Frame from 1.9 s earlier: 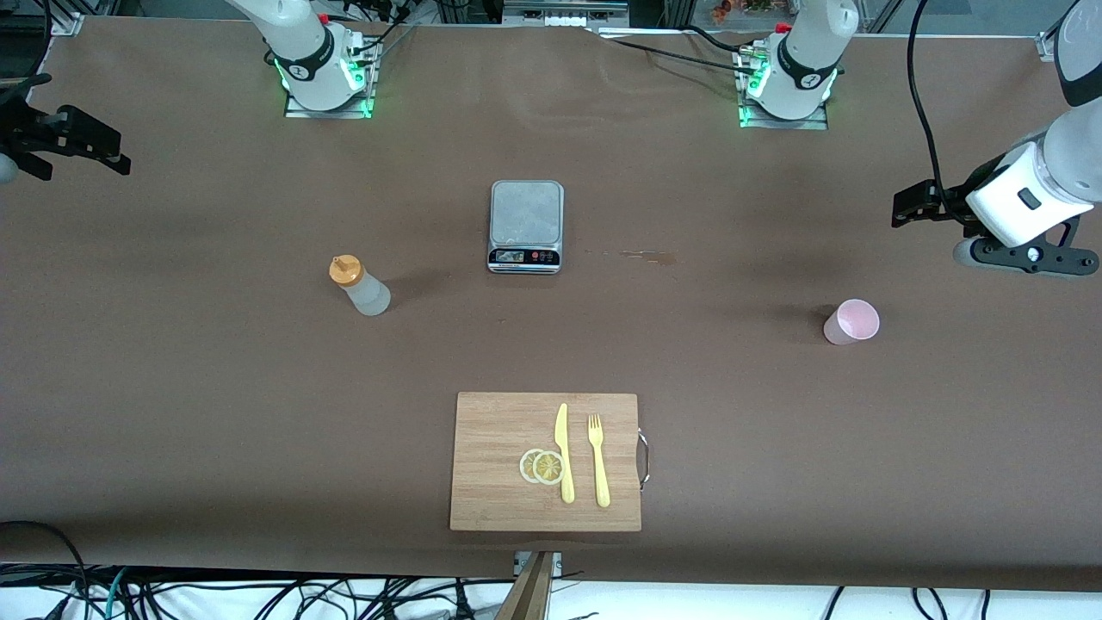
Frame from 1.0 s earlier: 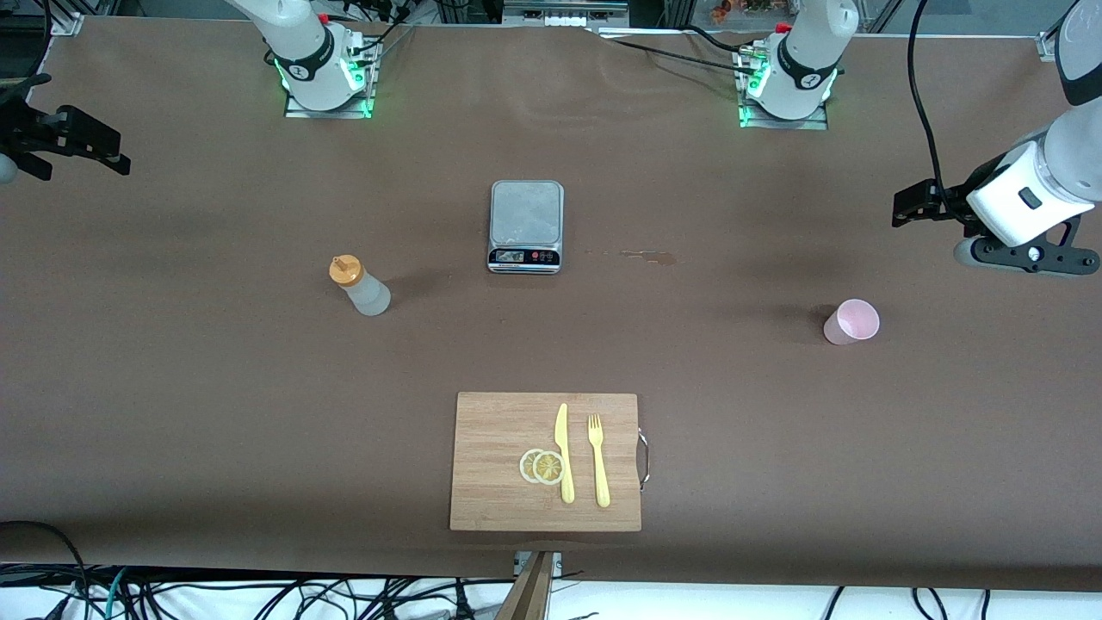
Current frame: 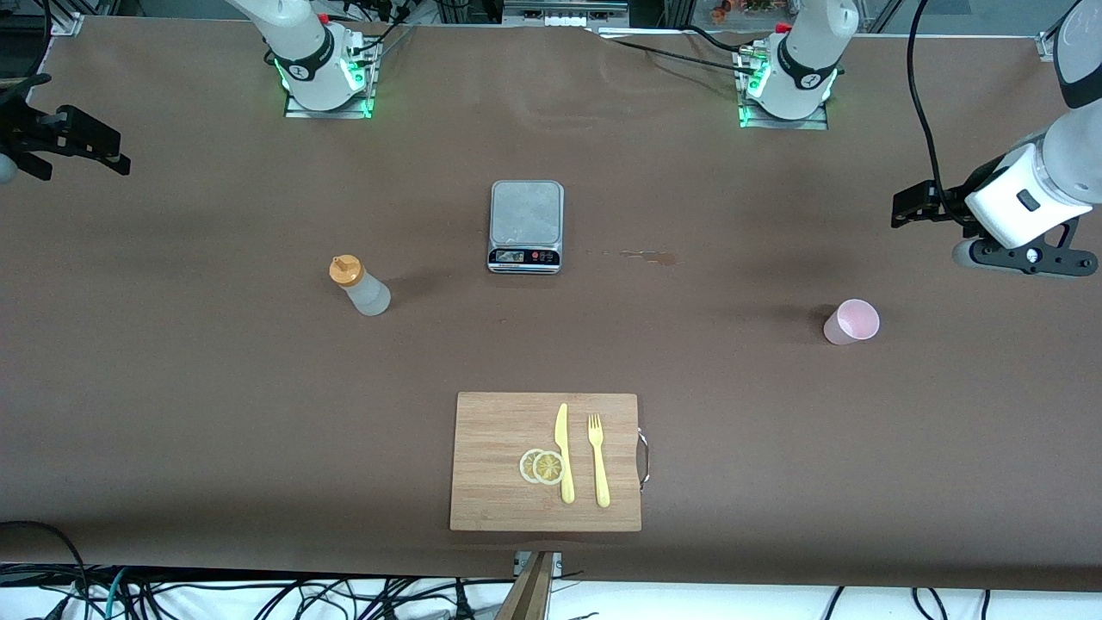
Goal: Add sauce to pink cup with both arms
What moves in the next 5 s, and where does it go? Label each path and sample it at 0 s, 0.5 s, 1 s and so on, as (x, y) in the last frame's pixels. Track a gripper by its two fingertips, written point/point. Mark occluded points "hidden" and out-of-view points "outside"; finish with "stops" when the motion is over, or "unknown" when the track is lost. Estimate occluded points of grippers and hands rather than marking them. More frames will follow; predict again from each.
pink cup: (851, 322) (851, 322) (851, 322) (851, 322) (851, 322) (851, 322) (850, 321) (849, 319) (827, 325) (695, 302) (591, 250)
robot's left gripper: (896, 221)/(962, 229) (902, 230)/(967, 236) (911, 277)/(969, 277) (881, 303)/(932, 305) (858, 305)/(905, 309) (852, 313)/(897, 319) (853, 316)/(886, 320) (865, 320)/(871, 320) (846, 328)/(848, 328) (713, 307)/(715, 307) (604, 245)/(605, 245)
robot's right gripper: (51, 173)/(124, 168) (51, 173)/(124, 168) (51, 173)/(123, 168) (51, 173)/(123, 168) (51, 173)/(123, 168) (49, 173)/(122, 168) (48, 172)/(120, 168) (59, 174)/(130, 169) (93, 171)/(158, 157) (150, 177)/(198, 134) (193, 233)/(219, 178)

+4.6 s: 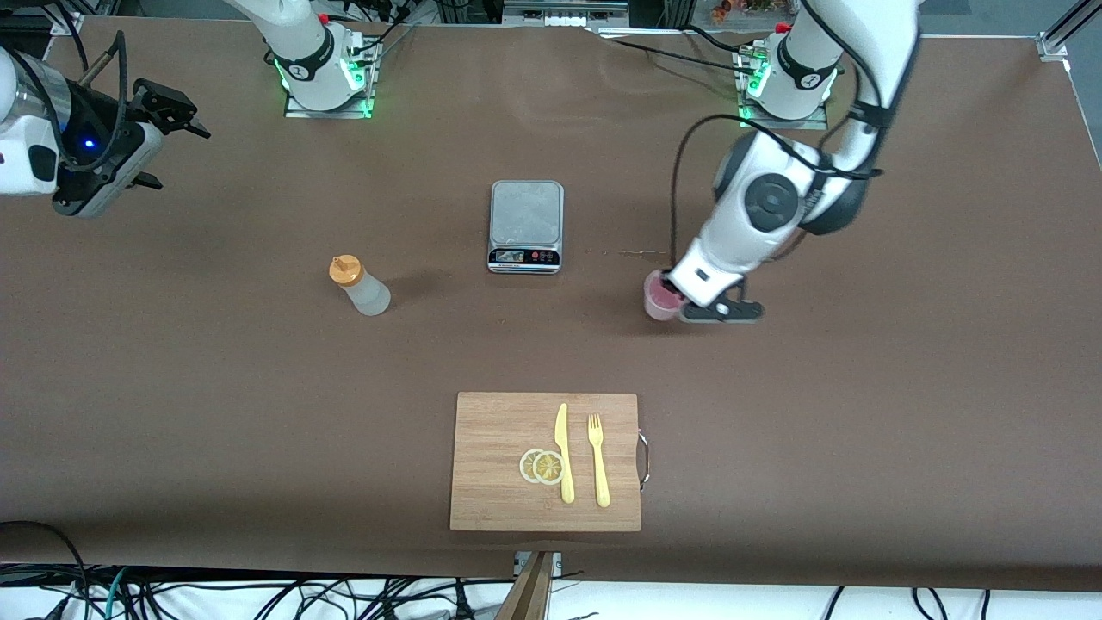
pink cup: (665, 296) (572, 238) (528, 205) stops
sauce bottle with orange cap: (362, 286) (362, 286) (362, 286) (362, 286) (362, 286) (362, 286) (362, 286) (362, 286) (370, 285) (379, 284) (381, 269)
robot's left gripper: (683, 295)/(685, 295) (591, 234)/(593, 234) (549, 205)/(551, 205) (536, 200)/(539, 200) (525, 201)/(559, 199) (596, 211)/(651, 218) (764, 251)/(825, 259) (887, 238)/(948, 242) (905, 217)/(968, 223) (897, 216)/(960, 223) (896, 214)/(958, 221)
robot's right gripper: (158, 181)/(203, 134) (204, 249)/(226, 194) (248, 291)/(249, 235) (285, 303)/(277, 251) (299, 306)/(288, 258) (305, 306)/(294, 259) (326, 305)/(318, 260) (358, 299)/(353, 255) (380, 299)/(377, 256) (402, 288)/(400, 269) (407, 283)/(406, 270)

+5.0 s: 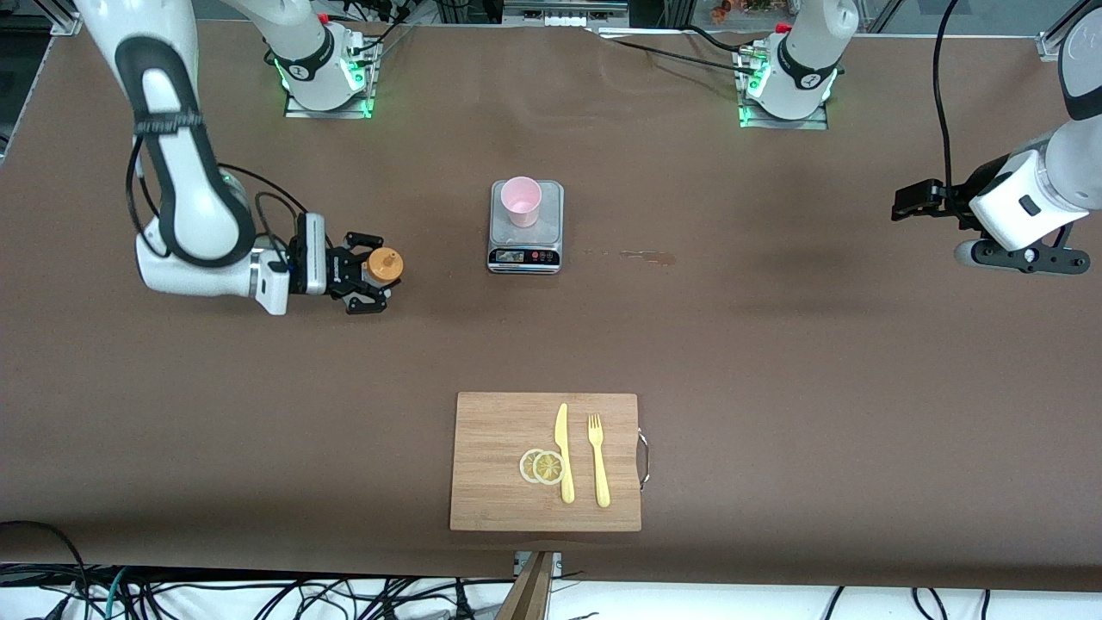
sauce bottle with orange cap: (381, 269) (393, 214) (407, 189) (421, 168) (432, 158) (441, 154) (450, 150) (416, 174) (370, 201) (306, 221) (287, 233)
robot's right gripper: (406, 282)/(406, 269) (411, 232)/(411, 221) (433, 195)/(434, 185) (437, 188)/(440, 178) (453, 179)/(456, 170) (452, 175)/(454, 165) (452, 172)/(455, 163) (430, 193)/(433, 183) (385, 213)/(386, 202) (331, 235)/(328, 223) (314, 236)/(311, 227)

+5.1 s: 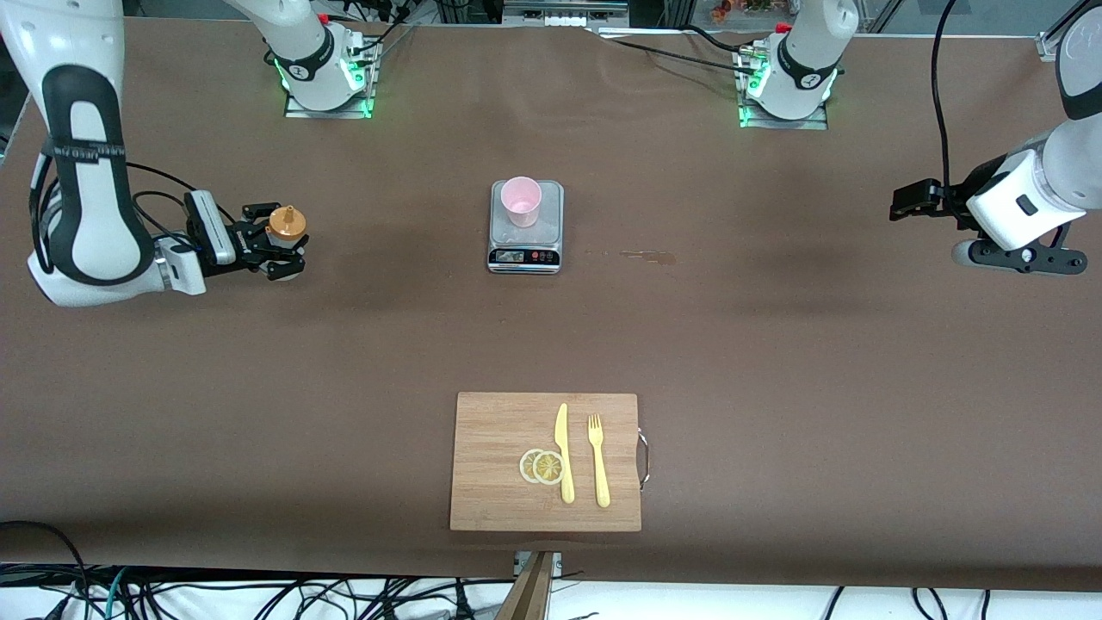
robot's right gripper: (316, 236)/(312, 227) (318, 223)/(315, 215) (322, 233)/(313, 213) (309, 245)/(290, 206) (245, 242)/(225, 202) (159, 228)/(142, 178) (141, 229)/(149, 171) (142, 216)/(181, 169) (140, 180)/(205, 151) (115, 168)/(184, 153) (112, 155)/(182, 147)

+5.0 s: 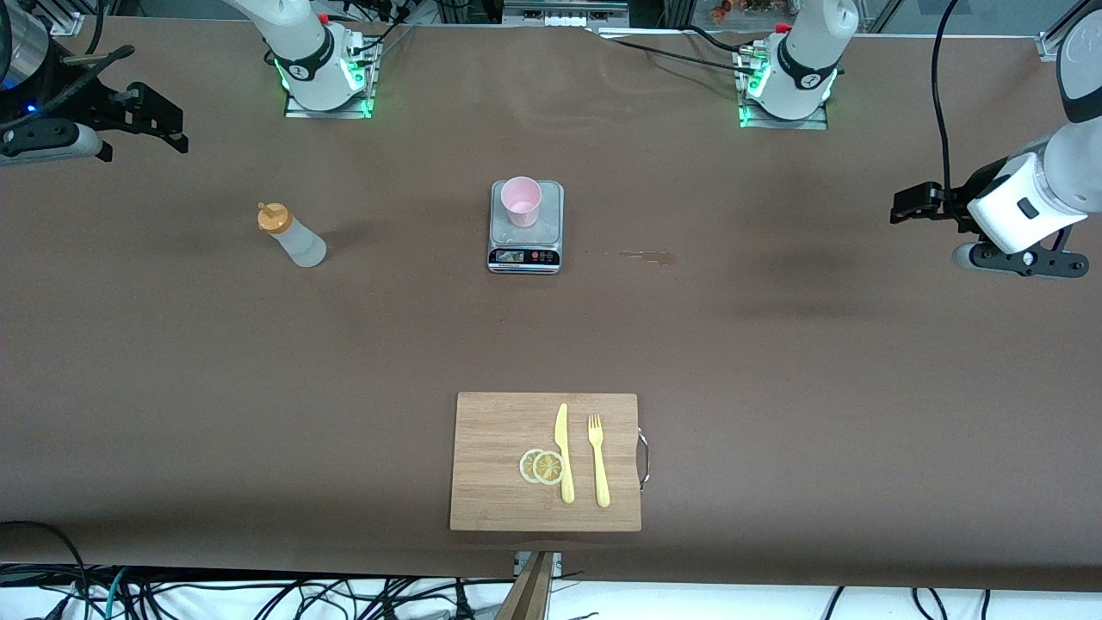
robot's right gripper: (112, 155)/(182, 147) (108, 157)/(179, 150) (87, 153)/(161, 149) (79, 151)/(153, 147) (75, 162)/(148, 160) stops

